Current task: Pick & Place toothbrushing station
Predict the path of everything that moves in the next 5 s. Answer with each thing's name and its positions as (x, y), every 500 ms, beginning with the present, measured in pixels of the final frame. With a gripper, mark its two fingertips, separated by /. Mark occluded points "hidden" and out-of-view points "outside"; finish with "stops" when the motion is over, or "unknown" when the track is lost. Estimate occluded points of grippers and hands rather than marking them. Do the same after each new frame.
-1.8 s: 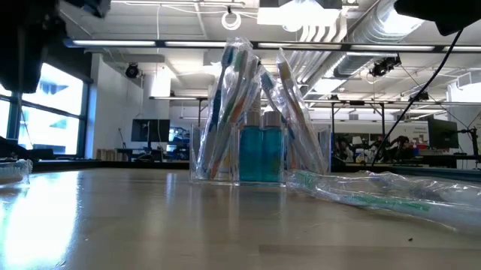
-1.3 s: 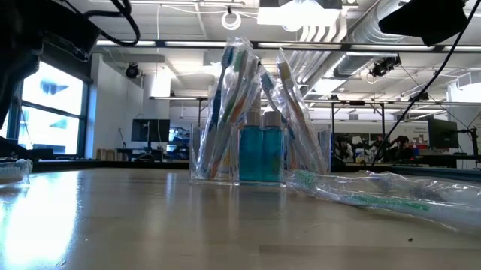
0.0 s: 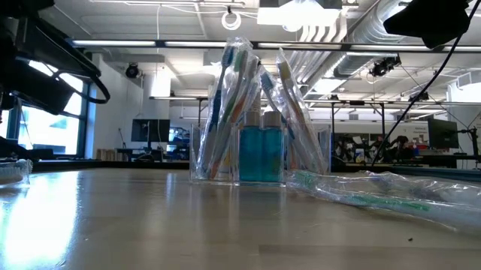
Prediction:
wrapped grey-blue toothbrush: (9, 173) (9, 173) (51, 97) hidden hidden hidden hidden (310, 69) (307, 76) (306, 80) (309, 87)
robot's left gripper: outside outside (66, 104)/(66, 104) outside outside outside (314, 18)/(314, 18) (312, 44)/(312, 44) (309, 53)/(309, 53) (308, 60)/(309, 59) (304, 67)/(311, 62)
robot's right gripper: outside/(389, 29) outside/(389, 29) outside/(390, 30) outside/(395, 31) outside/(395, 31) outside/(392, 26) outside/(402, 18) outside/(397, 16) stops

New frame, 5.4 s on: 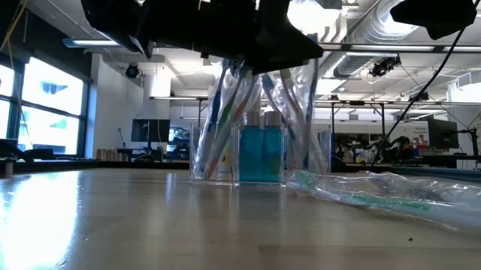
wrapped grey-blue toothbrush: (311, 102) (319, 104) (327, 106) stops
wrapped green and white toothbrush: (224, 113) (226, 96) (229, 80) (228, 48) (224, 72) (230, 68) (232, 74) (222, 88) (217, 103) stops
wrapped blue and white toothbrush: (213, 112) (210, 110) (207, 108) (200, 106) (201, 105) (208, 104) (222, 106) (226, 108) stops
robot's left gripper: (306, 64)/(318, 58) (305, 70)/(319, 66) (318, 45)/(333, 39) outside (320, 38)/(335, 35) (332, 25)/(349, 18) (336, 25)/(353, 16) (318, 25)/(332, 12) (301, 26)/(310, 7) (296, 19)/outside (298, 11)/outside
robot's right gripper: outside/(397, 16) outside/(397, 17) (453, 10)/(395, 53) outside/(466, 53) outside/(466, 54) outside/(466, 54) outside/(468, 54) outside/(478, 54) outside/(476, 50) stops

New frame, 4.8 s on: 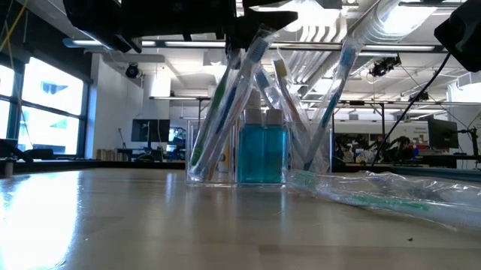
wrapped purple toothbrush: (425, 194) (425, 194) (425, 194) (425, 194) (425, 194) (427, 194) (436, 194) (458, 151) (452, 68) (413, 48) (375, 40)
robot's left gripper: (297, 16)/outside (299, 3)/(299, 3) outside outside outside outside outside (184, 1)/(184, 0) (184, 27)/(184, 26) (190, 47)/(189, 46) (190, 47)/(190, 46)
robot's right gripper: outside/(477, 50) outside/(477, 50) outside/(477, 52) outside/(460, 105) (389, 145)/(394, 164) (379, 202)/(391, 204) (398, 205)/(400, 204) (464, 168)/(464, 168) (412, 27)/(412, 28) (377, 19)/(377, 19) (352, 25)/(352, 26)

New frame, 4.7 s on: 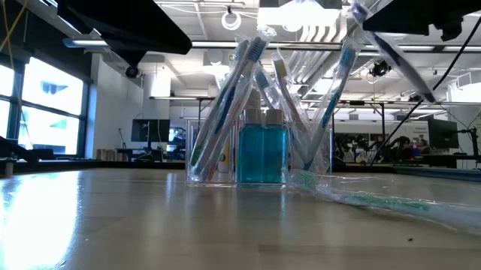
wrapped grey-blue toothbrush: (330, 107) (330, 107) (330, 107) (330, 107) (330, 107) (330, 107) (330, 107) (327, 108) (322, 110) (317, 111) (318, 113)
wrapped purple toothbrush: (393, 52) (362, 32) (362, 11) (412, 49) (370, 60) (401, 63) (391, 54) (366, 50) (337, 51) (308, 52) (300, 63)
robot's right gripper: (365, 26)/(366, 26) (339, 6)/(339, 6) outside (364, 12)/(364, 12) (336, 27)/(336, 28) (366, 24)/(366, 24) (377, 6)/(376, 6) (343, 11)/(343, 12) (303, 12)/(303, 12) (284, 11)/(283, 11) (282, 21)/(281, 21)

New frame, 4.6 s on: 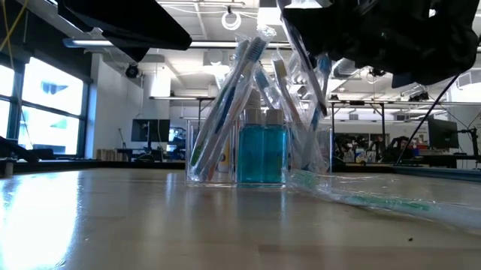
wrapped purple toothbrush: (302, 52) (300, 66) (297, 79) (294, 91) (286, 94) (278, 98) stops
robot's right gripper: (284, 13)/(284, 13) (280, 29)/(279, 29) (277, 44)/(277, 44) (276, 51)/(272, 55) (277, 52)/(272, 58) (283, 48)/(281, 52) (274, 28)/(273, 33) (288, 33)/(283, 39) (289, 46)/(286, 54) (293, 58)/(288, 64) (265, 75)/(266, 75)

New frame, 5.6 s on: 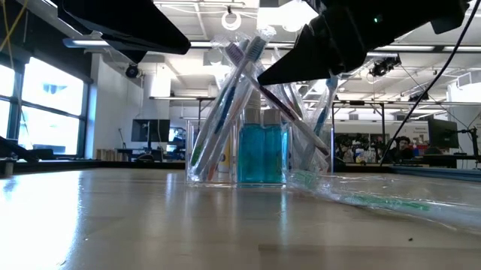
wrapped purple toothbrush: (277, 98) (277, 98) (274, 101) (287, 73) (304, 65) (315, 81) (319, 107) (326, 106) (324, 106) stops
robot's left gripper: (188, 47)/(188, 47) (189, 47)/(188, 46) (188, 47)/(188, 47) (188, 48)/(187, 47) (186, 49)/(185, 48) (186, 48)/(185, 47) (185, 49)/(185, 49) (185, 49)/(185, 49) outside outside (315, 26)/(313, 14)
robot's right gripper: (259, 79)/(262, 79) (253, 81)/(255, 81) (254, 81)/(254, 81) (272, 51)/(272, 51) (296, 36)/(296, 36) (314, 52)/(314, 52) (319, 88)/(319, 88) (333, 90)/(334, 90) (351, 59)/(355, 65) outside/(385, 14) outside/(387, 15)

